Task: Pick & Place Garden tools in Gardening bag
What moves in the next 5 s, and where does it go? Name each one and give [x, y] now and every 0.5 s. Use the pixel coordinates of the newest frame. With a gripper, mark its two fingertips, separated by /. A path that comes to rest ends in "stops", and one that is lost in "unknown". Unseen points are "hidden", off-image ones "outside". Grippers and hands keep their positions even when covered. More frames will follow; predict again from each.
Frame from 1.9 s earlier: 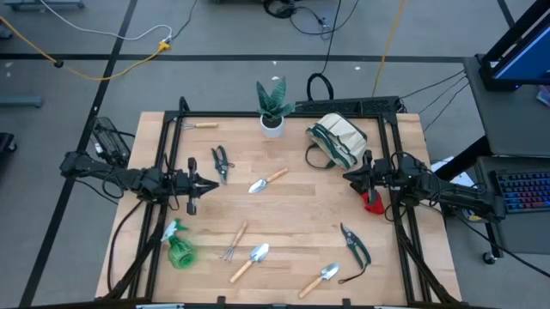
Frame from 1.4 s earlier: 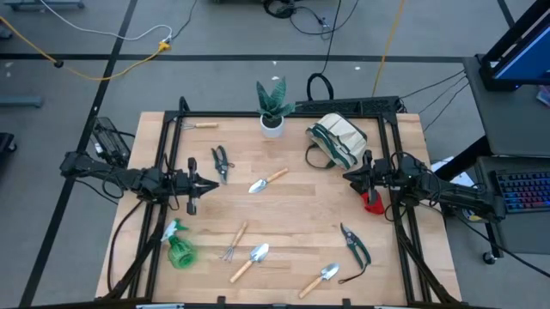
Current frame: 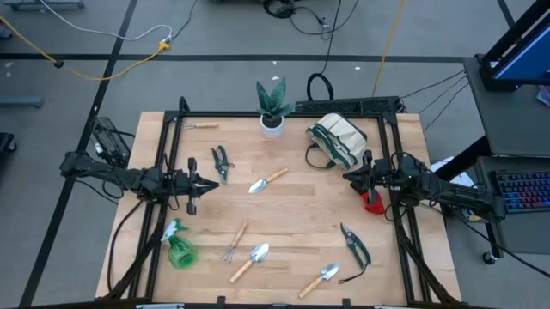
robot's left gripper: [219, 185]/[219, 186] [219, 185]/[219, 186] [219, 185]/[219, 186] [219, 185]/[219, 186] [218, 177]/[218, 179] [216, 167]/[217, 172] [215, 160]/[218, 168] stops
robot's right gripper: [342, 178]/[342, 178] [342, 178]/[342, 178] [342, 178]/[342, 178] [342, 178]/[342, 178] [345, 169]/[345, 169] [342, 159]/[345, 153] [339, 159]/[342, 153] [336, 163]/[340, 155] [336, 166]/[339, 158] [337, 165]/[341, 157] [340, 165]/[344, 157]

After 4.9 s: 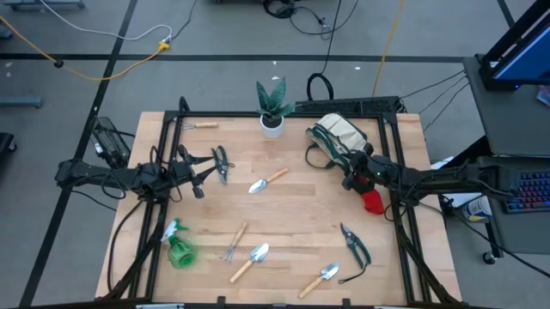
cream and green gardening bag: [337, 141] [338, 140] [338, 139] [339, 138] [340, 137] [340, 136] [339, 137] [338, 137] [330, 144] [323, 148] [314, 156]
robot's right gripper: [339, 164]/[344, 157] [342, 162]/[347, 155] [337, 158]/[342, 151] [340, 158]/[344, 150] [344, 151]/[348, 146] [345, 149]/[346, 149] [345, 148]/[345, 148] [339, 147]/[339, 147] [329, 151]/[329, 151] [328, 151]/[328, 151] [323, 152]/[323, 151]

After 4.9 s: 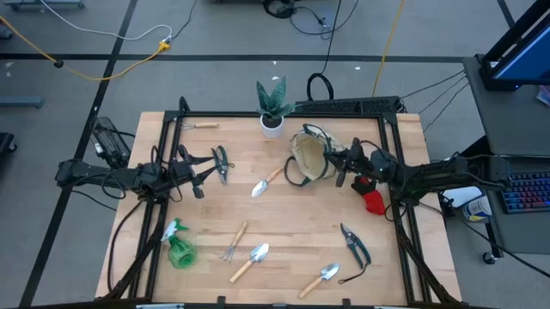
cream and green gardening bag: [315, 154] [310, 162] [311, 166] [311, 170] [302, 170] [299, 171] stops
robot's left gripper: [214, 158]/[218, 167] [214, 158]/[218, 167] [214, 158]/[218, 167] [216, 163]/[218, 172] [223, 164]/[225, 173] [248, 172]/[249, 181] [265, 181]/[264, 190] [273, 176]/[271, 183] [279, 177]/[278, 183] [283, 176]/[283, 178] [281, 180]/[281, 180]
robot's right gripper: [323, 152]/[323, 151] [321, 159]/[321, 159] [321, 166]/[321, 166] [321, 166]/[321, 166] [312, 166]/[312, 166] [308, 168]/[308, 168] stops

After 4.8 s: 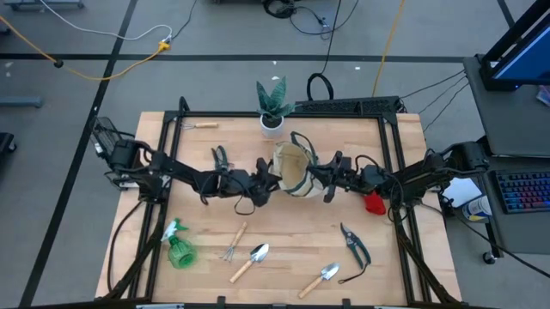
cream and green gardening bag: [297, 169] [294, 177] [292, 186] stops
robot's left gripper: [282, 179]/[282, 180] [280, 184]/[280, 185] [281, 191]/[281, 191] [279, 195]/[278, 195] [279, 193]/[278, 197] [279, 193]/[278, 196] [279, 192]/[278, 196] [271, 175]/[271, 180] [260, 160]/[261, 165] [241, 150]/[242, 155] [229, 135]/[232, 144]
robot's right gripper: [307, 167]/[307, 167] [308, 175]/[308, 175] [308, 188]/[308, 187] [309, 193]/[309, 193] [309, 194]/[309, 194] [309, 196]/[310, 193] [309, 200]/[310, 192] [312, 211]/[313, 203] [313, 215]/[313, 208] stops

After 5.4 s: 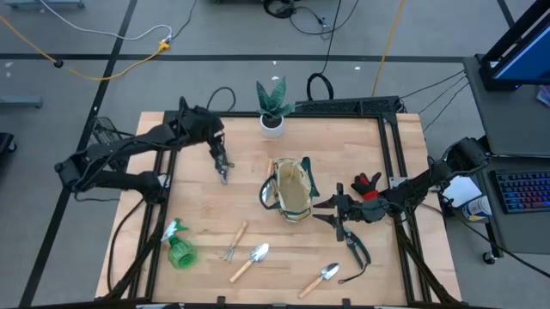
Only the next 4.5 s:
robot's left gripper: [219, 124]/[223, 133] [212, 121]/[217, 129] [208, 122]/[213, 129] [208, 121]/[213, 128] [207, 121]/[213, 126] [208, 125]/[214, 130] [209, 126]/[215, 131] [209, 127]/[214, 131] [211, 129]/[213, 130] [214, 128]/[216, 130]

